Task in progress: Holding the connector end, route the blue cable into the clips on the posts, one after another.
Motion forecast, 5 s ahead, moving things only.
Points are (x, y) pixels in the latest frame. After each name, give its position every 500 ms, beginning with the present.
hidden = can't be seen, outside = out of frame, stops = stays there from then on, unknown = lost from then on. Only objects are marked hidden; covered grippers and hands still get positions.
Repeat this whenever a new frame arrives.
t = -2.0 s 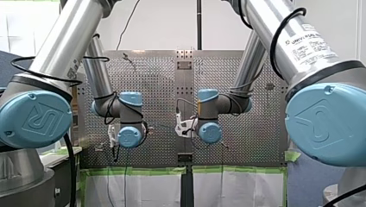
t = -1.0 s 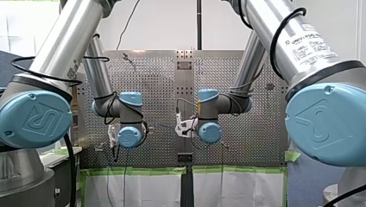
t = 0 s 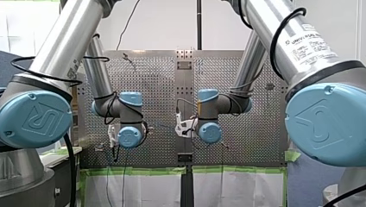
blue cable: (127, 157) (127, 157) (127, 157) (127, 157) (127, 157) (126, 158) (126, 160) (126, 161) (126, 161) (126, 155) (125, 149)
robot's left gripper: (144, 126) (144, 126) (144, 126) (144, 126) (144, 126) (143, 130) (142, 135) (142, 135) (142, 135) (142, 127) (138, 118)
robot's right gripper: (195, 123) (195, 123) (195, 123) (195, 123) (195, 123) (195, 123) (195, 123) (196, 132) (197, 136) (190, 121) (185, 101)

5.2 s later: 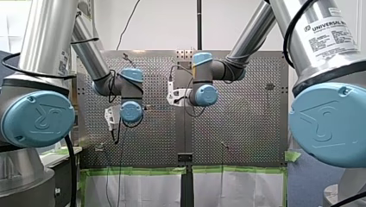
blue cable: (124, 147) (122, 137) (119, 131) (116, 125) (114, 123) (113, 121) (112, 119) (111, 120) (110, 121) stops
robot's left gripper: (138, 110) (138, 90) (131, 72) (125, 63) (124, 57) (122, 54) (121, 50) (117, 51) (120, 55) (118, 56) (117, 58)
robot's right gripper: (183, 99) (180, 92) (176, 77) (171, 68) (166, 65) (160, 64) (159, 52) (161, 57) (160, 57) (156, 59) (154, 55)

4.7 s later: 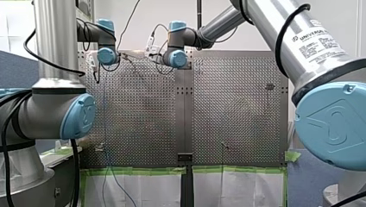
robot's left gripper: (117, 56) (117, 58) (117, 60) (117, 59) (117, 59) (116, 64) (117, 65) (116, 68) (117, 69) (115, 68) (115, 65)
robot's right gripper: (155, 57) (155, 57) (156, 61) (159, 62) (161, 62) (163, 64) (165, 64) (165, 66) stops

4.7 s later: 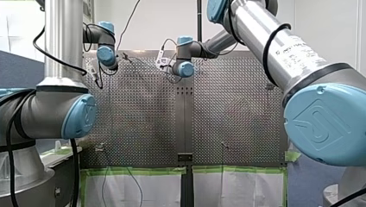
robot's left gripper: (114, 65) (117, 69) (119, 68) (121, 60) (122, 60) (124, 54) (122, 52) (123, 54) (123, 54) (128, 54) (135, 54)

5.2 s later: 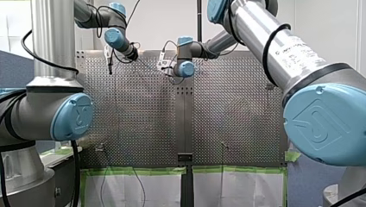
blue cable: (120, 124) (120, 124) (121, 124) (121, 124) (121, 124) (122, 124) (123, 124) (124, 124) (120, 118) (116, 110) (116, 105)
robot's left gripper: (136, 55) (138, 57) (139, 60) (138, 59) (138, 56) (138, 55) (138, 58) (145, 70) (154, 85) (161, 101) (165, 111)
robot's right gripper: (168, 71) (167, 71) (167, 71) (167, 71) (167, 71) (167, 71) (168, 74) (175, 87) (178, 99) (183, 108) (188, 117)

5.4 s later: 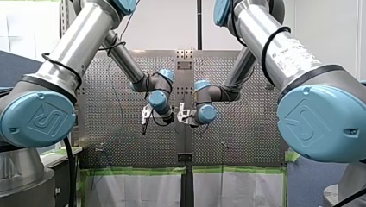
blue cable: (117, 103) (118, 102) (120, 102) (122, 102) (127, 104) (133, 106) (137, 107) (141, 108) (144, 109) (145, 109) (146, 110)
robot's left gripper: (172, 119) (175, 129) (182, 135) (186, 145) (190, 146) (198, 144) (202, 144) (209, 154) (214, 155) (214, 150) (214, 149)
robot's right gripper: (192, 122) (202, 129) (211, 136) (218, 147) (229, 152) (236, 148) (246, 152) (255, 152) (247, 149) (246, 147) (252, 152)

